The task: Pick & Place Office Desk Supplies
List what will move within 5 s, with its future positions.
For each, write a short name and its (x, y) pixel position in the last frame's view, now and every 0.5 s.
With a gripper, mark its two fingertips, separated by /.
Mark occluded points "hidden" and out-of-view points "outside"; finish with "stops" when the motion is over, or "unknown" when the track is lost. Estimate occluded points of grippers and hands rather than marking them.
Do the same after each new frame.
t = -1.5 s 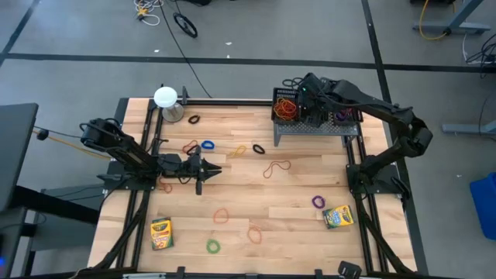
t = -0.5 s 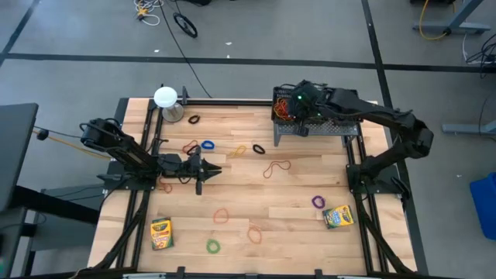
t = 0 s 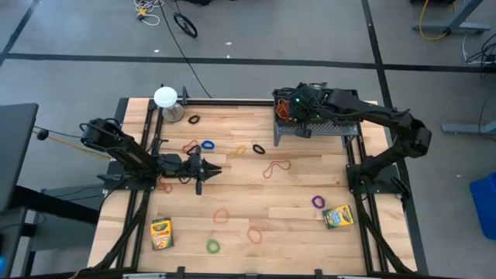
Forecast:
robot's left gripper: (222, 169)/(222, 172) (222, 169)/(222, 172) (221, 169)/(222, 172) (230, 171)/(230, 173) (231, 181)/(231, 182) stops
robot's right gripper: (298, 116)/(298, 115) (299, 115)/(299, 115) (294, 128)/(294, 127) (282, 174)/(282, 174) (271, 183)/(272, 178) (275, 177)/(278, 168) (275, 166)/(279, 158) (274, 169)/(276, 162) (274, 181)/(274, 180) (275, 175)/(276, 173) (277, 171)/(279, 163)

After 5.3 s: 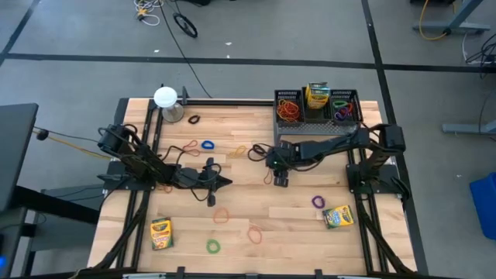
red rubber band: (274, 173) (272, 176) (271, 179) (272, 173) (284, 133) (288, 113) stops
robot's right gripper: (274, 170)/(275, 162) (276, 171)/(276, 165) (276, 174)/(276, 173) (275, 171)/(275, 171) (284, 119)/(284, 119) (296, 91)/(296, 90) (285, 92)/(285, 92) (279, 99)/(279, 99) (293, 83)/(293, 83) (294, 97)/(295, 96) (289, 104)/(294, 98)

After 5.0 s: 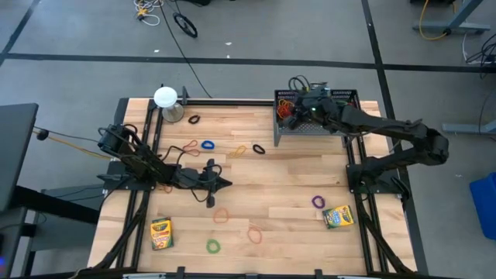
robot's left gripper: (232, 183)/(232, 184) (229, 191)/(229, 192) (238, 196)/(238, 197) (231, 203)/(231, 204) (228, 216)/(228, 217) (211, 200)/(211, 203) (214, 182)/(214, 182) (214, 140)/(215, 140) (201, 121)/(205, 125) (200, 118)/(204, 121) (197, 119)/(200, 122)
robot's right gripper: (289, 104)/(294, 98) (285, 144)/(285, 143) (286, 172)/(286, 171) (287, 176)/(287, 174) stops

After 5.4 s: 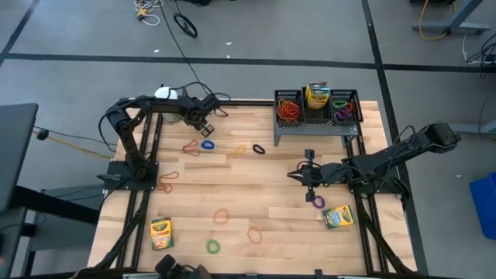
robot's left gripper: (195, 120)/(199, 123) (196, 120)/(200, 123) (197, 123)/(199, 125) (212, 138)/(212, 139) (250, 165)/(250, 166) (268, 180)/(269, 181) (266, 177)/(267, 183) (258, 186)/(258, 189) (241, 171)/(241, 172) stops
robot's right gripper: (287, 176)/(287, 174) (287, 176)/(287, 174) (287, 176)/(287, 174) (287, 176)/(287, 174) (287, 176)/(287, 174) (287, 176)/(287, 174) (287, 175)/(287, 174) (284, 179)/(284, 177) (275, 181)/(275, 179) (261, 183)/(263, 178) (262, 180)/(263, 175)

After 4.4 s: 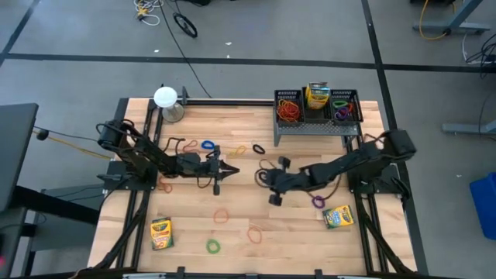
black hair tie: (264, 177) (264, 177) (264, 177) hidden hidden hidden hidden (342, 113) stops
robot's right gripper: (264, 182)/(265, 177) (261, 181)/(262, 175) (265, 178)/(265, 177) (305, 146)/(305, 145) (338, 108)/(340, 107) (337, 110)/(344, 107) (339, 111)/(340, 110) (294, 148)/(294, 148) (288, 185)/(288, 184) (275, 214)/(275, 213) (259, 225)/(258, 219)

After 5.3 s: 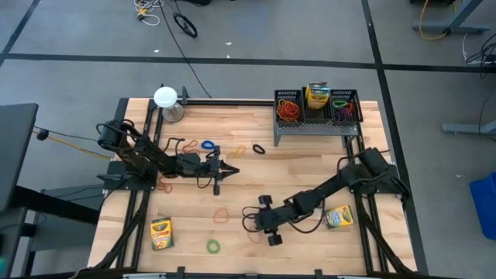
orange rubber band: (254, 234) (253, 233) (253, 233) (253, 232) (259, 223) (276, 172) (284, 124) (285, 112) stops
robot's left gripper: (240, 170)/(240, 171) (240, 170)/(240, 171) (240, 170)/(240, 171) (240, 170)/(240, 171) (240, 170)/(240, 171) (240, 170)/(240, 171) (240, 170)/(240, 171) (240, 170)/(240, 171) (240, 170)/(240, 171) (240, 170)/(240, 171) (246, 185)/(246, 186)
robot's right gripper: (256, 228)/(255, 222) (252, 227)/(251, 221) (253, 231)/(252, 222) (254, 230)/(253, 225) (257, 215)/(257, 214) (276, 161)/(276, 161) (293, 106)/(294, 106) (292, 105)/(298, 100) (289, 146)/(290, 144) (291, 184)/(291, 182) (291, 184)/(292, 182)

